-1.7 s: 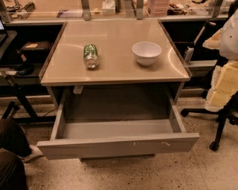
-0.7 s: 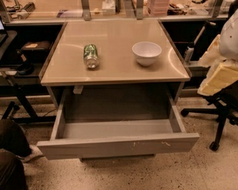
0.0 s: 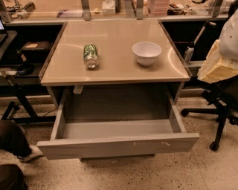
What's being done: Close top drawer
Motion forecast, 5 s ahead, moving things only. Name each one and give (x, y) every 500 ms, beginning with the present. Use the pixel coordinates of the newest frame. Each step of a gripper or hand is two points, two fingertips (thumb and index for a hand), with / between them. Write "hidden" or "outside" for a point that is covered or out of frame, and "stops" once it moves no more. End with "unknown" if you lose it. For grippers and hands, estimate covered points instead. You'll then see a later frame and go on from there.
gray top drawer: (118, 123) (118, 123) (118, 123) (118, 123) (118, 123) (118, 123) (118, 123) (118, 123) (118, 122) (117, 118) (117, 113)
robot gripper with yellow fingers: (198, 75)/(199, 78) (194, 84)/(195, 87) (181, 107)/(182, 110) (168, 132)/(168, 135) (163, 147)/(164, 150) (155, 155)/(156, 158) (147, 154)/(148, 157) (141, 149)/(143, 152) (141, 145)/(142, 148) (143, 137)/(143, 156) (145, 129)/(144, 164)
human hand: outside outside outside (1, 131)/(10, 123) outside (0, 101)/(1, 96) outside outside outside outside outside

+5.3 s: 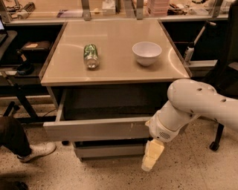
gray top drawer: (117, 110) (116, 108) (116, 107) (116, 107) (116, 107) (116, 105) (116, 104) (116, 102) (116, 102) (116, 101) (116, 98)
robot gripper with yellow fingers: (146, 124)/(145, 169) (145, 127)/(145, 166) (142, 136)/(142, 157) (141, 140)/(142, 147) (139, 136)/(140, 139) (137, 128)/(137, 131) (134, 121)/(135, 124) (133, 119)/(134, 122) (133, 119)/(134, 122) (135, 115)/(134, 128) (136, 108)/(133, 134)
human hand: outside outside outside (0, 103)/(4, 97) (0, 101)/(5, 95) (0, 99)/(7, 92) (1, 96)/(9, 88) (0, 94)/(1, 88) outside outside outside

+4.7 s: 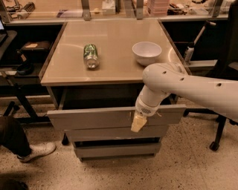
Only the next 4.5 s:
gray top drawer: (116, 101) (115, 96) stops
robot gripper with yellow fingers: (135, 114)/(133, 130) (137, 105)/(133, 136) (137, 104)/(133, 136) (136, 110)/(134, 131) (133, 116)/(133, 124) (128, 114)/(129, 117) (126, 111)/(127, 114) (126, 111)/(127, 114) (128, 108)/(127, 117) (129, 105)/(126, 121)

